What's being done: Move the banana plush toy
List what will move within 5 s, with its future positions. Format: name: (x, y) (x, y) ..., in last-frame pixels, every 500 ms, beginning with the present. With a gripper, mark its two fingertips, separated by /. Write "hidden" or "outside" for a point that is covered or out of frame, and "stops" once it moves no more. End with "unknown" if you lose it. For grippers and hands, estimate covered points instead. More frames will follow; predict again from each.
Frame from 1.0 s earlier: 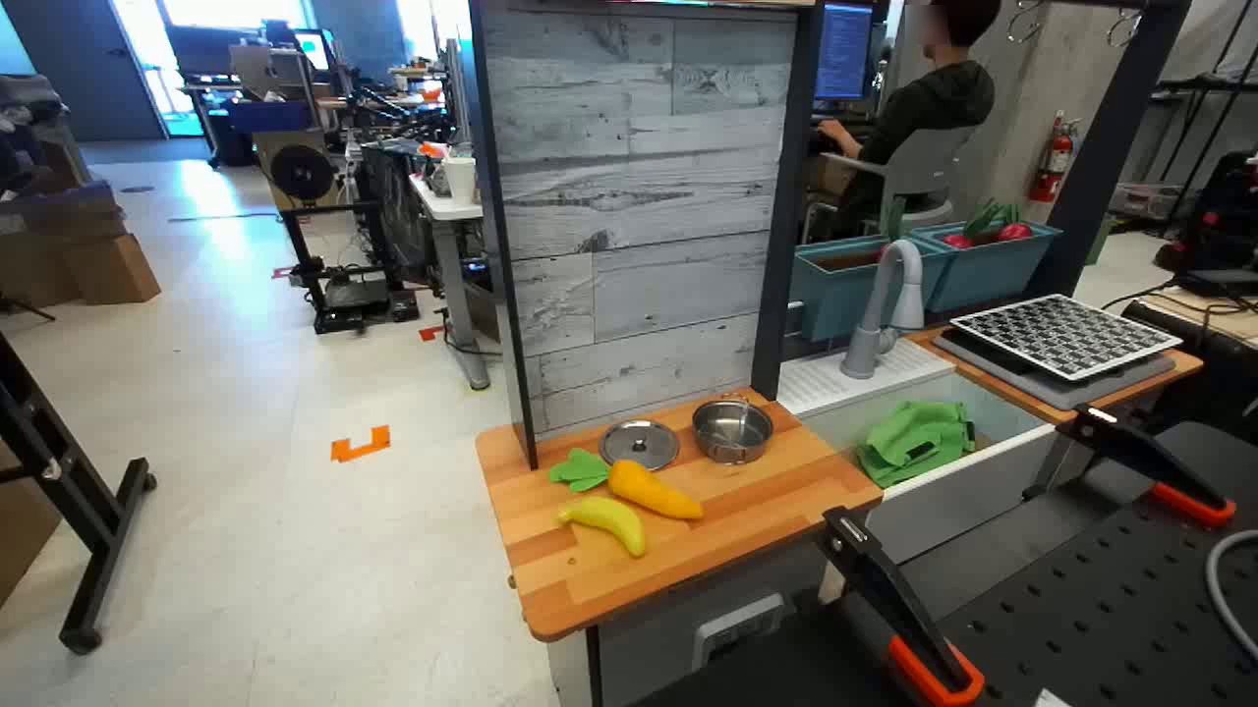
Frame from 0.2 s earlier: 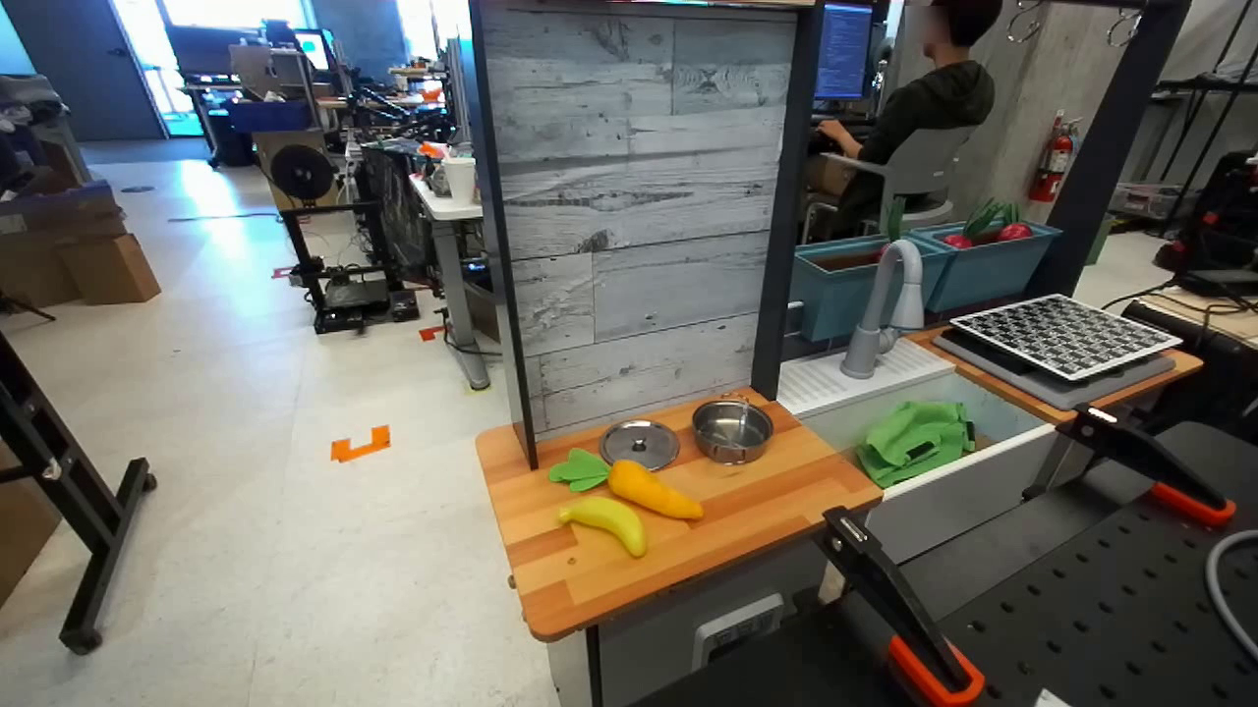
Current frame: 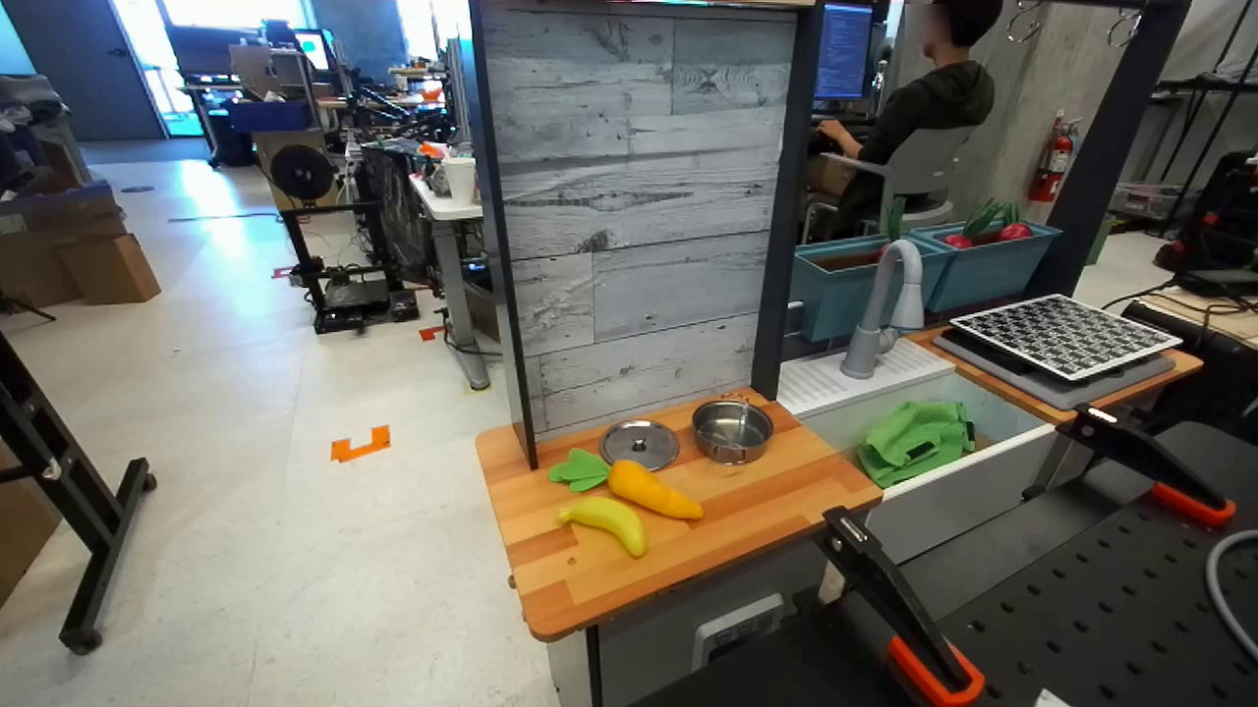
gripper: outside (1011, 130)/(795, 95) (886, 219)/(717, 219) (785, 291)/(651, 297) (733, 367)/(619, 374) (698, 433)/(599, 444) (659, 481)/(568, 495) (649, 510)/(562, 528) (645, 518)/(566, 539) (609, 522)/(575, 531) (598, 516)/(575, 523)

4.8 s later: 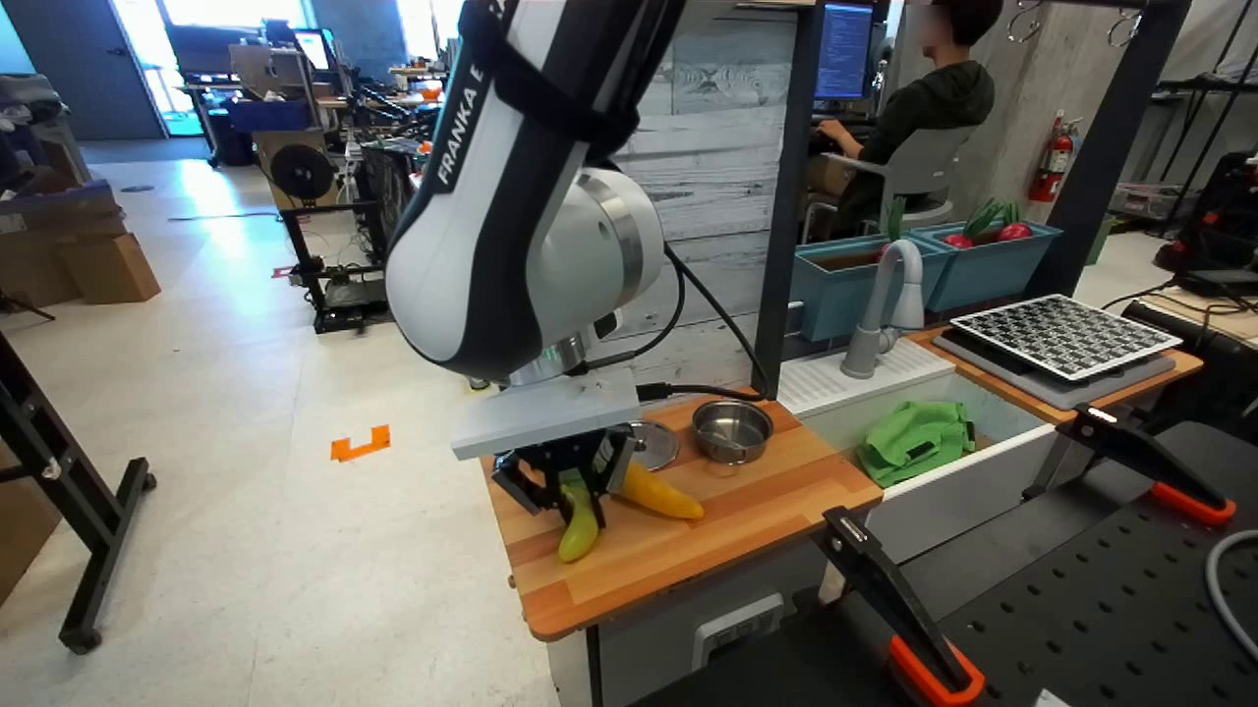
yellow banana plush toy: (578, 520) (617, 501) (657, 481) (699, 455) (739, 436) (770, 469) (773, 483) (767, 479) (762, 472) stops
gripper: (601, 520)/(577, 526) (597, 508)/(573, 513) (658, 496)/(634, 494) (732, 453)/(709, 446) (758, 449)/(736, 440) (791, 483)/(769, 474) (796, 503)/(775, 494) (791, 486)/(771, 478) (785, 486)/(766, 478) (782, 489)/(756, 477) (799, 485)/(736, 460)

